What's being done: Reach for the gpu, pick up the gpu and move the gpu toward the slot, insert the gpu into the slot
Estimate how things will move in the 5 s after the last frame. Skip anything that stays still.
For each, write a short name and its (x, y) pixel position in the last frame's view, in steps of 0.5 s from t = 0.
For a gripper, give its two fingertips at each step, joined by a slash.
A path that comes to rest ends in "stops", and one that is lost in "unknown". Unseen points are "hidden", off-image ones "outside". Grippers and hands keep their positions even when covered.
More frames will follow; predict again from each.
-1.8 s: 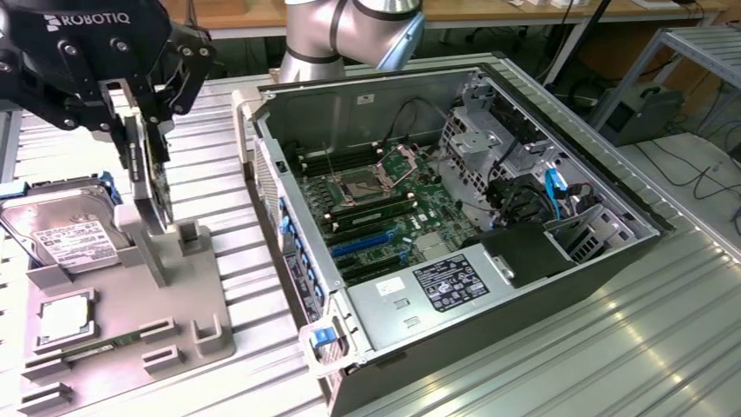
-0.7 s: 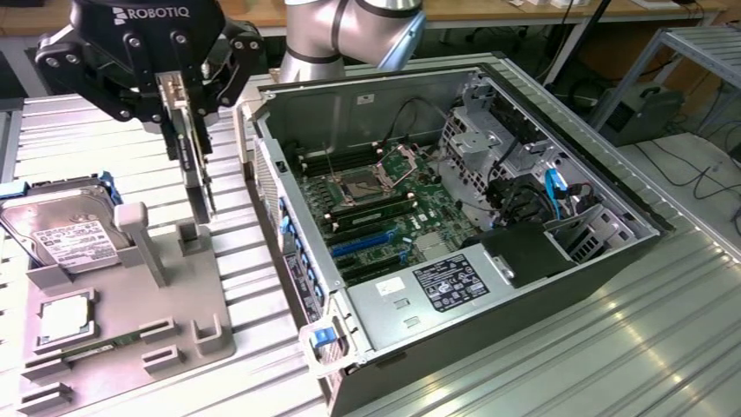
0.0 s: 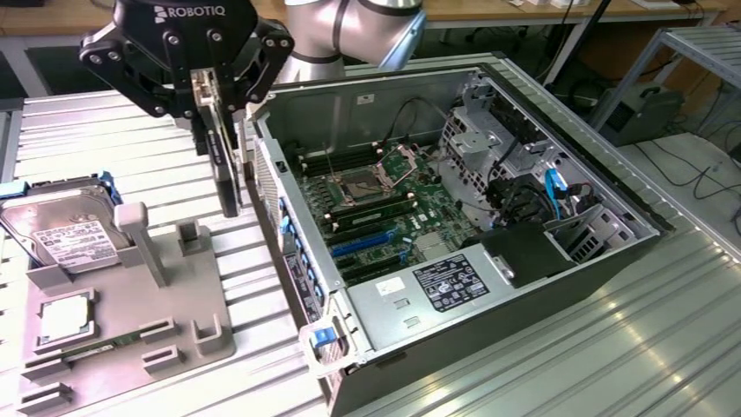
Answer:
graphics card: (218, 151) (230, 148) (248, 145) (259, 143) (271, 141) (282, 139) (293, 137) (303, 136) (312, 134) (322, 133) (331, 131)
gripper: (228, 143)/(206, 147) (241, 141)/(219, 145) (254, 139)/(233, 143) (266, 137)/(246, 140) (277, 135)/(257, 139) (287, 133)/(268, 137) (297, 132)/(278, 135) (305, 130)/(286, 134) (313, 129)/(294, 132) (321, 128)/(303, 131) (329, 126)/(311, 129)

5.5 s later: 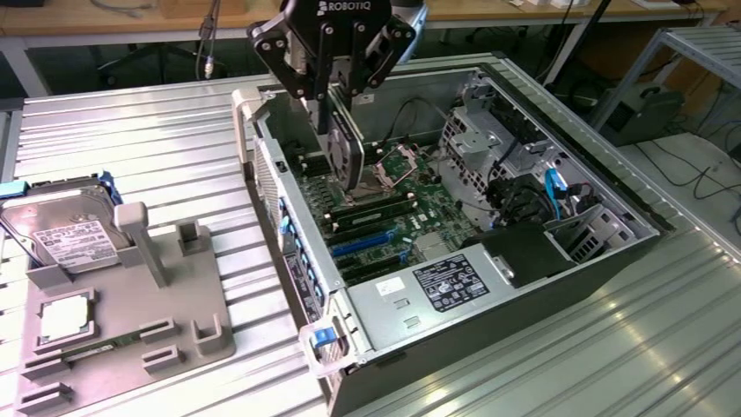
graphics card: (340, 130) (351, 128) (361, 126) (371, 124) (382, 122) (391, 121) (399, 119) (410, 117) (420, 115) (428, 114) (435, 112)
gripper: (341, 124)/(324, 127) (350, 123)/(333, 126) (361, 121)/(344, 124) (371, 119)/(354, 122) (381, 117)/(365, 120) (390, 116)/(374, 119) (399, 114)/(383, 117) (410, 112)/(395, 115) (419, 111)/(404, 114) (428, 110)/(413, 112) (442, 107)/(428, 110)

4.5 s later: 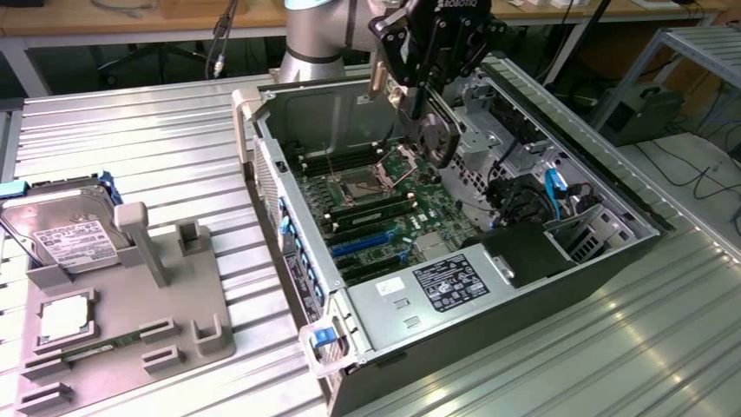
graphics card: (428, 114) (435, 112) (442, 110) (448, 109) (447, 108) (447, 108) (446, 108) (443, 107) (441, 106) stops
gripper: (428, 110)/(413, 112) (442, 107)/(428, 110) (451, 106)/(437, 108) stops

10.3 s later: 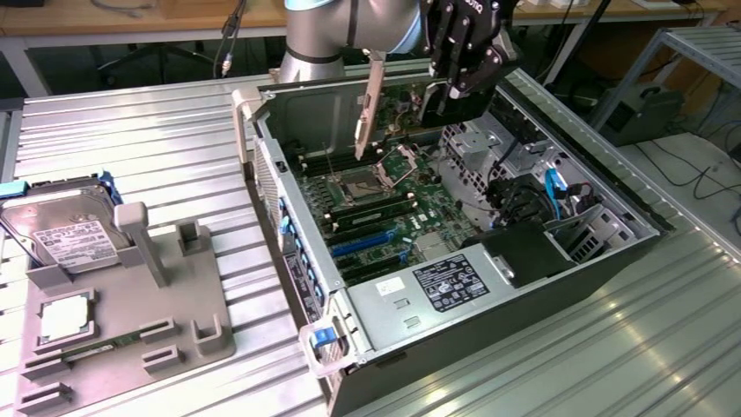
graphics card: (428, 103) (428, 103) (428, 104) (427, 105) (426, 110) (424, 118) (423, 120) (423, 122) (422, 124) stops
gripper: (436, 99)/(445, 109) (436, 99)/(445, 109) (436, 100)/(445, 110) (435, 102)/(444, 112) (434, 105)/(443, 115) (432, 112)/(441, 122) (431, 115)/(440, 125) (431, 117)/(439, 127) (430, 119)/(438, 129) stops

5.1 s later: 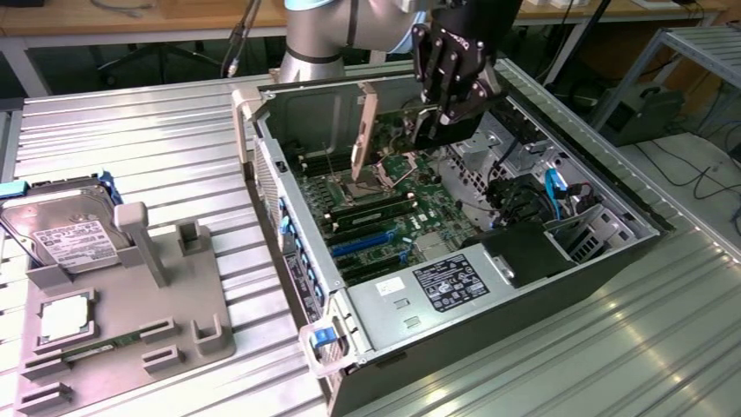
graphics card: (420, 129) (420, 131) (419, 133) (419, 136) (418, 138) (418, 139) (417, 140) (417, 141) (414, 143) (412, 145) (409, 147)
gripper: (428, 123)/(437, 133) (428, 126)/(436, 136) (427, 129)/(435, 139) (426, 131)/(434, 141) (425, 133)/(433, 143) (426, 135)/(434, 145) (426, 137)/(433, 146) (424, 138)/(432, 147) (422, 138)/(429, 148) stops

